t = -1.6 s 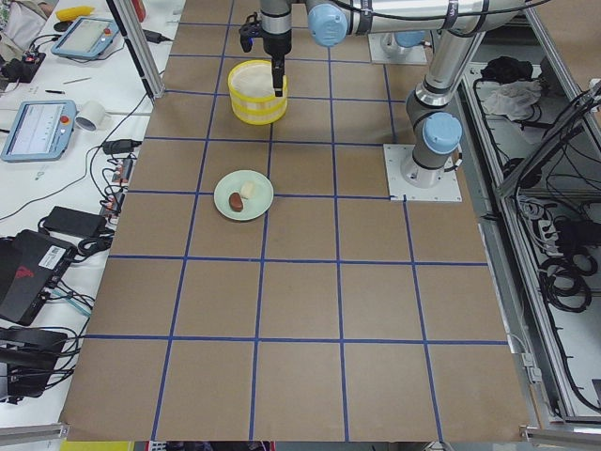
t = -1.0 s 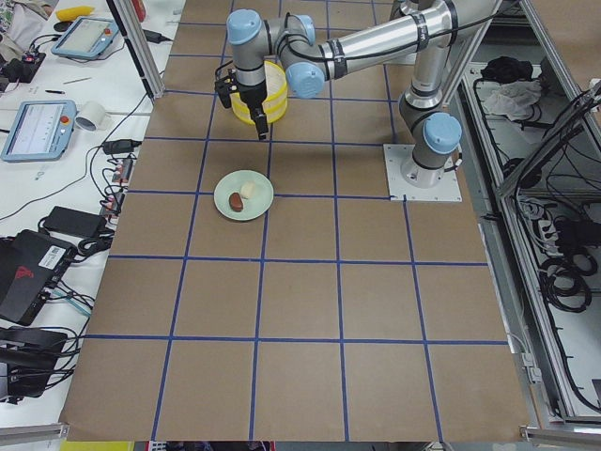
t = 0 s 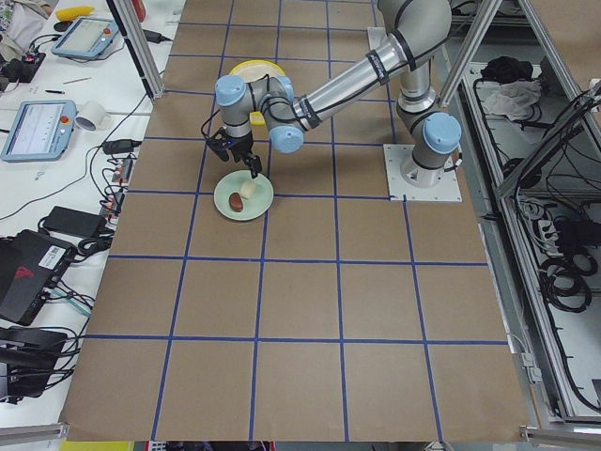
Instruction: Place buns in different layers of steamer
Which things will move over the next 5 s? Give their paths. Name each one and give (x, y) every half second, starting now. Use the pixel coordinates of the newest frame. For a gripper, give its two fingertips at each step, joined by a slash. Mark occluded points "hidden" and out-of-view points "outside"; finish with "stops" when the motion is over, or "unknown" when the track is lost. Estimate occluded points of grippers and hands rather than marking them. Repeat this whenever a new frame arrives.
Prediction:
white bun: (248, 190) (248, 190) (248, 190) (248, 191) (249, 192) (249, 180) (249, 165) (250, 148) (250, 131) (251, 123) (250, 122)
left gripper: (254, 178)/(256, 166) (255, 186)/(252, 176) (255, 190)/(250, 181) (254, 191)/(249, 184) (253, 192)/(249, 186) (253, 180)/(249, 174) (253, 164)/(249, 158) (254, 147)/(250, 141) (255, 131)/(251, 124) (255, 122)/(252, 116) (255, 121)/(251, 115)
right gripper: outside outside outside outside outside outside outside outside (269, 48)/(269, 39) (267, 59)/(267, 52) (265, 66)/(265, 61)

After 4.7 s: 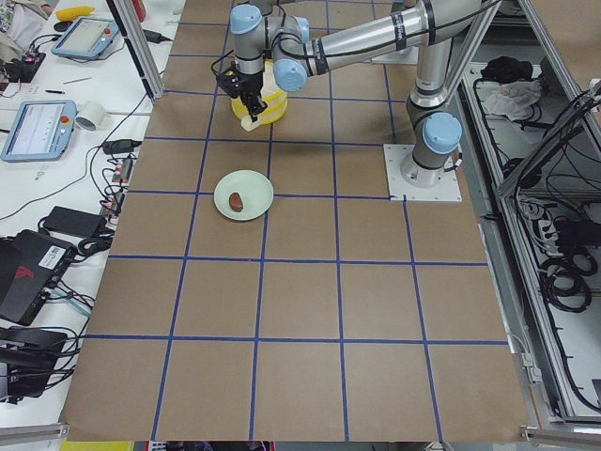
white bun: (251, 122) (250, 121) (250, 120) (250, 113) (250, 103) (250, 90) (252, 88) (258, 92) (265, 97) (271, 101) (271, 101)
yellow steamer layer: (257, 85) (258, 81) (258, 77) (262, 51) (267, 23) (271, 9) (271, 9) (271, 8) (271, 9) (270, 15) (266, 26)
left gripper: (255, 121)/(252, 116) (255, 120)/(251, 115) (254, 120)/(251, 114) (254, 113)/(251, 107) (254, 103)/(251, 97) (254, 90)/(251, 84) (255, 88)/(252, 82) (257, 89)/(254, 81) (258, 91)/(255, 80) (250, 94)/(250, 83) (246, 118)/(245, 106)
right gripper: (265, 69)/(265, 62) (265, 65)/(265, 59) (265, 61)/(265, 57) (269, 36)/(269, 32) (273, 13)/(273, 9) outside outside outside outside outside (273, 14)/(273, 10)

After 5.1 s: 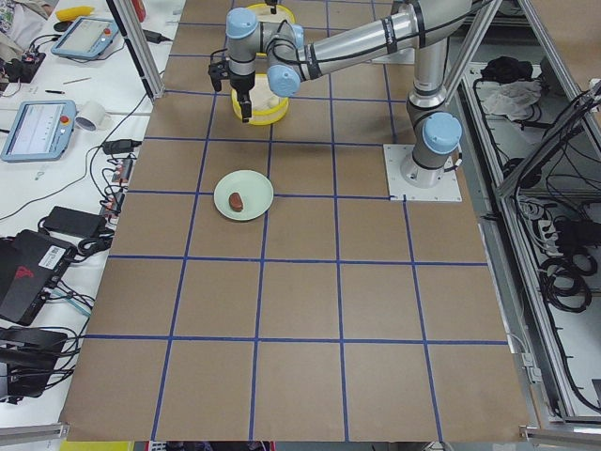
brown bun: (236, 202) (236, 202) (236, 202) (236, 202) (236, 202) (236, 202) (236, 202) (235, 199) (234, 188) (233, 178) (237, 135)
yellow steamer layer: (265, 28) (257, 67) (256, 77) (256, 79) (256, 81) (257, 82) stops
left gripper: (245, 122)/(244, 110) (247, 152)/(245, 140) (248, 173)/(243, 160) (249, 190)/(241, 177) (250, 207)/(238, 194) (246, 208)/(236, 195) (243, 209)/(235, 197) (242, 205)/(235, 194) (239, 194)/(234, 184) (237, 183)/(233, 174) (240, 136)/(237, 129)
right gripper: (273, 14)/(273, 10) (265, 51)/(265, 47) (263, 61)/(263, 58) (264, 63)/(264, 59) (264, 65)/(264, 61) (264, 66)/(264, 63) (265, 68)/(265, 64) (266, 62)/(266, 57) (269, 36)/(269, 31) (272, 10)/(272, 5) outside

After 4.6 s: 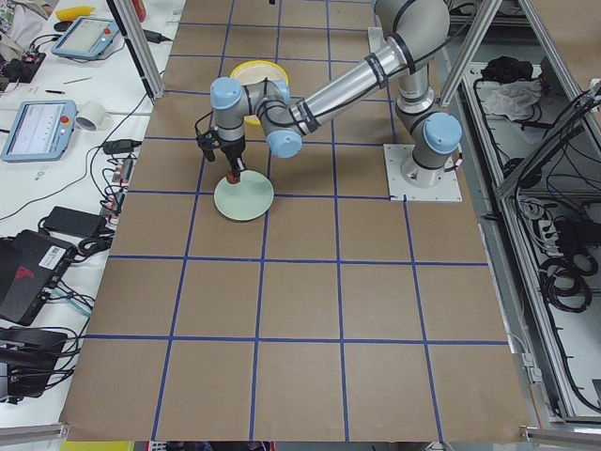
brown bun: (233, 176) (238, 125) (244, 104) (250, 84) (254, 77) (255, 82) stops
left gripper: (237, 181)/(233, 172) (241, 126)/(238, 119) (248, 106)/(244, 99) (254, 86)/(251, 79) (258, 76)/(255, 69) (260, 77)/(256, 69) (260, 76)/(257, 65) (274, 79)/(272, 68) (288, 82)/(286, 71) (294, 81)/(292, 70) (297, 80)/(295, 68)

